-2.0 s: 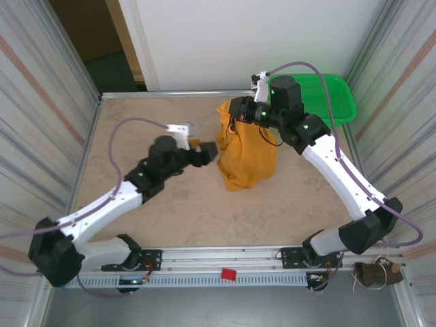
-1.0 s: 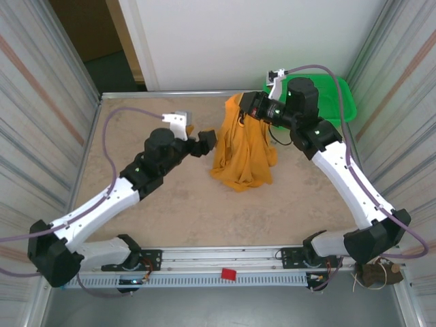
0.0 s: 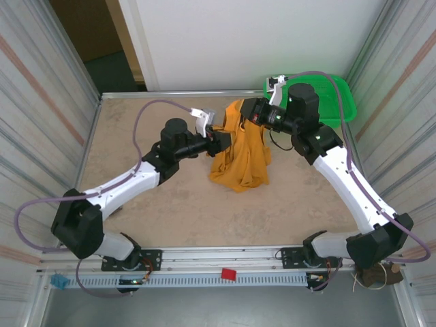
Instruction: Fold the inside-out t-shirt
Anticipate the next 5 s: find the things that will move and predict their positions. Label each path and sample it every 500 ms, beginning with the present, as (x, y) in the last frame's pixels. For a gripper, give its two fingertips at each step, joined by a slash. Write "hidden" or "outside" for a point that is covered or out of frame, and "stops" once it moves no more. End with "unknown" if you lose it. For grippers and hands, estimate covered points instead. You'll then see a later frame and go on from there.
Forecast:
orange t-shirt: (240, 150) (226, 124) (208, 99) (217, 107) (195, 102) (191, 102) (195, 102) (199, 100) (188, 105) (175, 114) (180, 116)
robot's left gripper: (230, 132)/(235, 135) (229, 109)/(229, 109) (205, 43)/(205, 43) (213, 62)/(213, 62) (191, 40)/(191, 40) (204, 66)/(204, 66) (197, 44)/(197, 44) (196, 44)/(196, 44) (136, 43)/(136, 43) (130, 52)/(130, 52) (189, 52)/(189, 52)
robot's right gripper: (239, 105)/(239, 105) (247, 108)/(255, 112) (249, 134)/(262, 139) (230, 142)/(235, 143) (257, 157)/(263, 160) (237, 127)/(251, 129) (239, 155)/(251, 159) (220, 154)/(230, 156) (260, 142)/(260, 142) (269, 135)/(276, 135) (242, 126)/(257, 123)

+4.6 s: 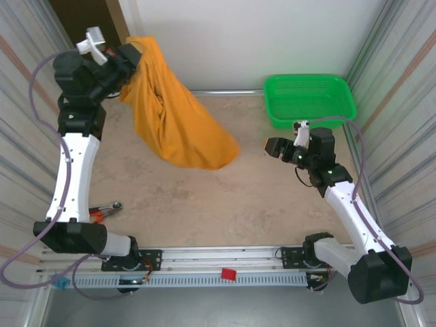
orange t-shirt: (172, 116) (181, 116) (191, 116) (200, 116) (216, 134) (223, 152) (224, 163) (223, 162) (218, 163) (214, 167) (215, 167)
robot's left gripper: (143, 48)/(143, 48) (191, 52)/(191, 52) (205, 64)/(205, 64) (211, 67)/(211, 67) (189, 56)/(191, 53) (195, 121)/(204, 118) (205, 145)/(215, 143) (193, 139)/(193, 139) (196, 135)/(196, 135) (205, 139)/(205, 139) (196, 140)/(196, 140)
robot's right gripper: (266, 142)/(276, 144) (233, 121)/(250, 116) (216, 113)/(233, 106) (205, 106)/(219, 101) (219, 109)/(219, 109) (223, 124)/(223, 124) (220, 144)/(220, 144) (230, 141)/(231, 141) (227, 156)/(239, 154) (210, 148)/(220, 146) (232, 139)/(232, 139)

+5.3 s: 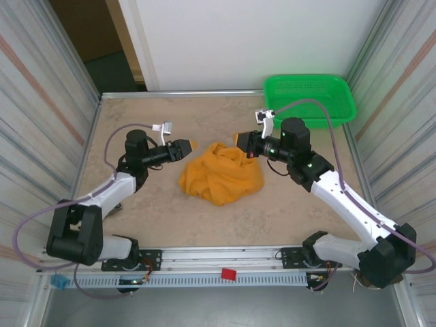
orange t-shirt: (221, 175) (223, 174) (223, 174) (221, 174) (217, 170) (217, 170) (217, 170) (215, 167) (213, 162) (213, 162) (216, 167)
robot's left gripper: (192, 146)/(196, 145) (202, 162)/(213, 162) (208, 171)/(220, 170) (194, 179)/(206, 178) (198, 156)/(211, 155) (214, 156)/(226, 159) (222, 154)/(230, 157) (222, 129)/(222, 129) (219, 110)/(219, 110) (215, 112)/(215, 112) (192, 116)/(196, 110)
robot's right gripper: (234, 136)/(234, 136) (238, 145)/(250, 145) (238, 153)/(245, 155) (238, 140)/(238, 140) (233, 132)/(233, 132) (233, 132)/(233, 132) (232, 133)/(232, 133) (232, 133)/(240, 134) (229, 140)/(240, 136) (225, 133)/(225, 133) (230, 142)/(230, 142)

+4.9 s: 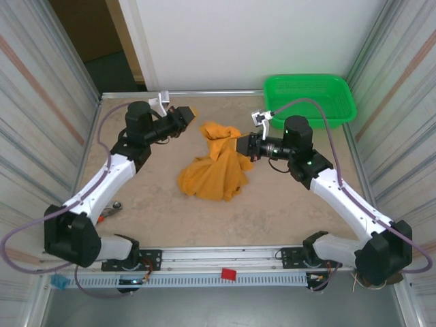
robot's left gripper: (196, 114)/(197, 112) (201, 133)/(209, 132) (210, 146)/(223, 145) (211, 139)/(219, 139) (217, 120)/(217, 120) (216, 126)/(216, 126) (217, 126)/(217, 125) (216, 125)/(216, 125) (217, 125)/(217, 125) (196, 118)/(205, 113) (208, 146)/(222, 152)
robot's right gripper: (230, 141)/(230, 141) (231, 142)/(231, 142) (231, 142)/(231, 142) (231, 143)/(231, 143) (226, 148)/(234, 146) (224, 154)/(230, 151) (211, 150)/(219, 147) (217, 139)/(227, 137) (213, 135)/(213, 135) (231, 129)/(231, 129) (234, 129)/(234, 129)

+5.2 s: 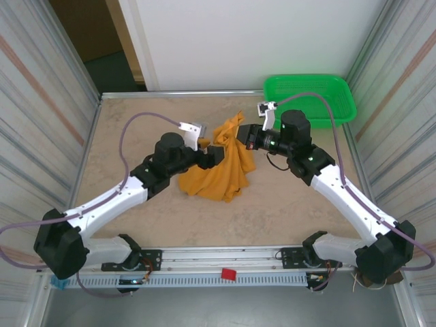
orange t-shirt: (219, 164) (219, 164) (217, 163) (218, 164) (219, 166) (218, 172) (218, 174) (220, 175) (221, 178) (219, 181) (215, 183)
robot's left gripper: (211, 142)/(225, 148) (220, 131)/(220, 131) (214, 124)/(214, 124) (216, 132)/(216, 132) (218, 135)/(218, 135) (205, 130)/(205, 130) (196, 142)/(200, 140) (206, 161)/(216, 158) (221, 155)/(235, 160) (223, 156)/(241, 164) (224, 157)/(225, 157)
robot's right gripper: (235, 129)/(235, 129) (241, 126)/(248, 127) (236, 152)/(236, 152) (243, 123)/(254, 125) (230, 125)/(231, 126) (242, 117)/(242, 117) (224, 138)/(235, 143) (233, 168)/(233, 168) (251, 151)/(263, 157) (267, 149)/(279, 156) (255, 147)/(266, 154)

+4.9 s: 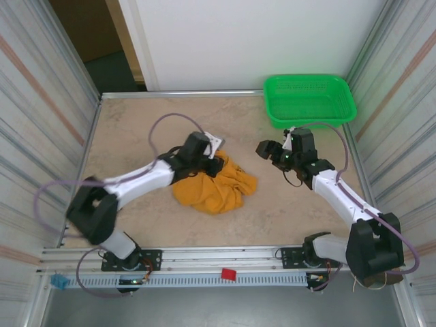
orange t-shirt: (214, 184) (219, 181) (220, 181) (221, 177) (223, 176) (219, 178) (220, 177) (221, 175) (220, 176) (219, 179) (219, 180)
robot's left gripper: (222, 163)/(223, 163) (227, 163)/(228, 164) (228, 164)/(228, 165) (223, 169)/(224, 170) (207, 152)/(218, 168) (217, 131)/(226, 136) (229, 135)/(229, 135) (215, 134)/(215, 134) (216, 129)/(216, 129) (225, 131)/(225, 131) (225, 130)/(225, 132)
robot's right gripper: (258, 148)/(269, 156) (248, 139)/(256, 145) (234, 151)/(239, 155) (249, 133)/(249, 133) (249, 129)/(249, 129) (238, 137)/(238, 137) (246, 136)/(246, 136) (256, 136)/(256, 136) (248, 140)/(254, 140) (240, 142)/(246, 138) (236, 148)/(236, 148)

